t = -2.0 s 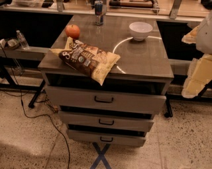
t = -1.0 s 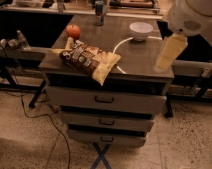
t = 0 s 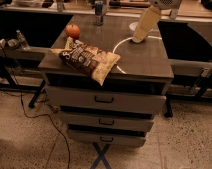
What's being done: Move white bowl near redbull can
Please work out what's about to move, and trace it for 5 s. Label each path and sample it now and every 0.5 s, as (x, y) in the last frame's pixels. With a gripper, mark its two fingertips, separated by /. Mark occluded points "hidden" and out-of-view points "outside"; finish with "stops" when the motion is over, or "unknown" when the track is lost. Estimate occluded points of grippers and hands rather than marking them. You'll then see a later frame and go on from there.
white bowl: (141, 31) (141, 31) (141, 31) (141, 31) (141, 31) (141, 31) (141, 31) (141, 30) (142, 30) (111, 30) (102, 28)
robot gripper: (136, 41)/(145, 10) (127, 37)/(136, 9) (110, 28)/(118, 7) (111, 27)/(119, 9) (115, 28)/(122, 15) (117, 34)/(125, 22) (121, 38)/(130, 26) (125, 35)/(132, 26) (130, 31)/(132, 26) (125, 20)/(126, 17) (122, 17)/(124, 14)

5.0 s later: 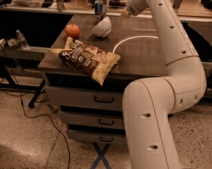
white bowl: (102, 28) (102, 28) (102, 31) (103, 33) (102, 31) (102, 30) (101, 31) (102, 32) (101, 32) (98, 32) (95, 33)
robot gripper: (122, 17)/(124, 14) (118, 19)/(120, 14) (115, 23)/(119, 14) (112, 25)/(119, 14) (109, 26)/(116, 15) (105, 28)/(111, 17) (102, 32)/(108, 21) (101, 37)/(107, 26) (99, 39)/(105, 27) (95, 38)/(101, 26) (95, 34)/(100, 26)

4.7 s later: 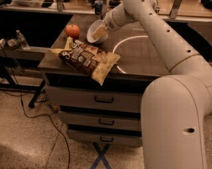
white bowl: (97, 32) (94, 34) (98, 30) (107, 24) (110, 22) (104, 19) (103, 18) (104, 20) (104, 22) (104, 24) (105, 24)
robot gripper: (94, 37)/(100, 25) (96, 32)/(99, 26) (102, 25)/(104, 22) (112, 19)/(114, 17) (116, 18)/(118, 16) (112, 16)/(113, 14) (109, 15)/(111, 14) (108, 17)/(111, 16) (108, 18)/(112, 18) (106, 16)/(113, 18) (103, 11)/(116, 17)

